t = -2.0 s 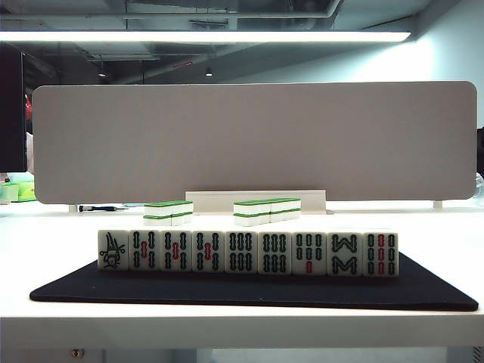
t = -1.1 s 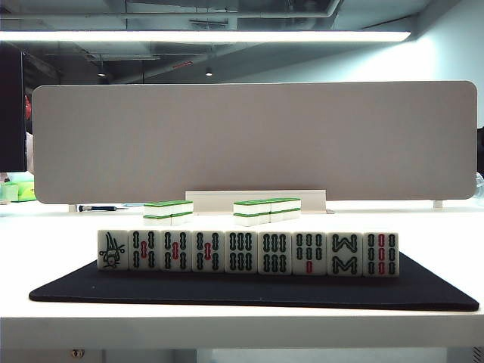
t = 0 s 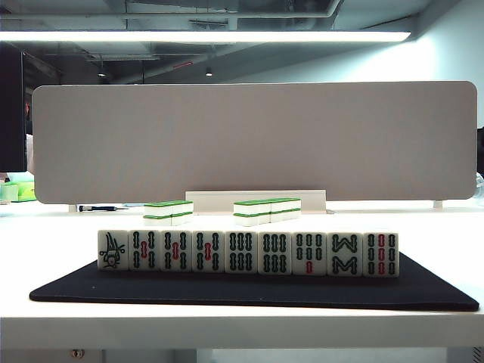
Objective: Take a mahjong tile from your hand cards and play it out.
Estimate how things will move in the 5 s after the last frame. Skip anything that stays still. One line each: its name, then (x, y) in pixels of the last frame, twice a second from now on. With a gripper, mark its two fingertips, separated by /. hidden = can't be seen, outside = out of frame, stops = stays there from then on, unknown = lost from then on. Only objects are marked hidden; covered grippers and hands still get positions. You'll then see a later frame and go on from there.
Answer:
robot's left gripper: outside outside outside outside (41, 120)/(47, 118) (49, 132)/(53, 132) (96, 127)/(100, 127) (100, 129)/(119, 127) (100, 176)/(101, 182) (95, 175)/(86, 182) (109, 208)/(91, 219)
robot's right gripper: outside outside (460, 75)/(460, 75) (453, 82)/(453, 82) stops

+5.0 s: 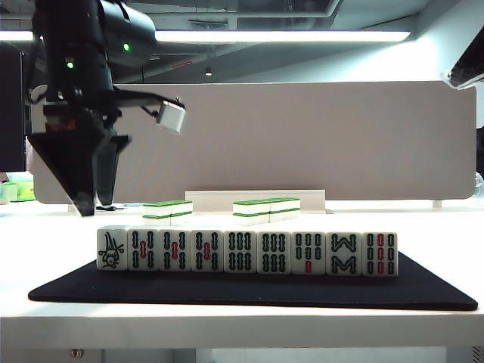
one of bamboo mahjong tile with bird design: (113, 249) (113, 249) (113, 248) (113, 247) (113, 248) (118, 242) (129, 227) (232, 151) (250, 184) (255, 207) (245, 220)
robot's left gripper: (108, 206)/(89, 216) (124, 223)/(110, 236) (126, 231)/(115, 242) (124, 234)/(117, 241) (120, 236)/(115, 241) (119, 236)/(116, 239) (130, 212)/(131, 217) (225, 146)/(232, 143) (247, 189)/(255, 183) (245, 208)/(253, 200) (232, 223)/(250, 209)

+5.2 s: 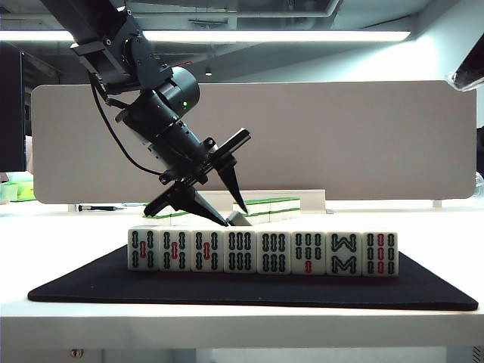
robot's left gripper: (230, 227)/(247, 214) (211, 237)/(242, 209) (201, 155)/(214, 128) (162, 73)/(163, 71) (139, 51)/(139, 50) (46, 64)/(47, 64) (57, 54)/(57, 54) (57, 54)/(57, 54) (47, 5)/(48, 5) outside outside
robot's right gripper: (456, 83)/(456, 83) (456, 83)/(456, 83) (456, 83)/(456, 83) (456, 83)/(456, 83) (443, 63)/(443, 63) stops

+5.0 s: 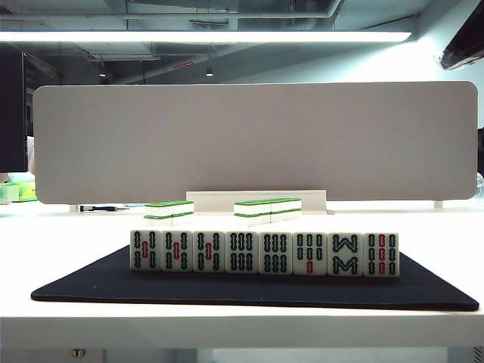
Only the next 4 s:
robot's right gripper: (443, 63)/(443, 63) (443, 63)/(443, 63) (443, 63)/(443, 63) (443, 63)/(443, 63) (451, 50)/(451, 50) outside outside outside outside

